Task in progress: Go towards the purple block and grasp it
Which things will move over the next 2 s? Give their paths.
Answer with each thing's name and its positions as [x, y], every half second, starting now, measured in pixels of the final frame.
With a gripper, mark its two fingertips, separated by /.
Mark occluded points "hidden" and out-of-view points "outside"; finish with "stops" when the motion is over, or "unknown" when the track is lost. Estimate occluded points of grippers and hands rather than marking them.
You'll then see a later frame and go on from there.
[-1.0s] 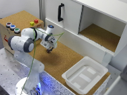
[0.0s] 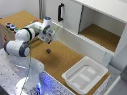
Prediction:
gripper: [51, 42]/[46, 38] [45, 38]/[40, 35] [47, 44]/[43, 41] [50, 50]/[45, 47] [51, 51]/[46, 48]

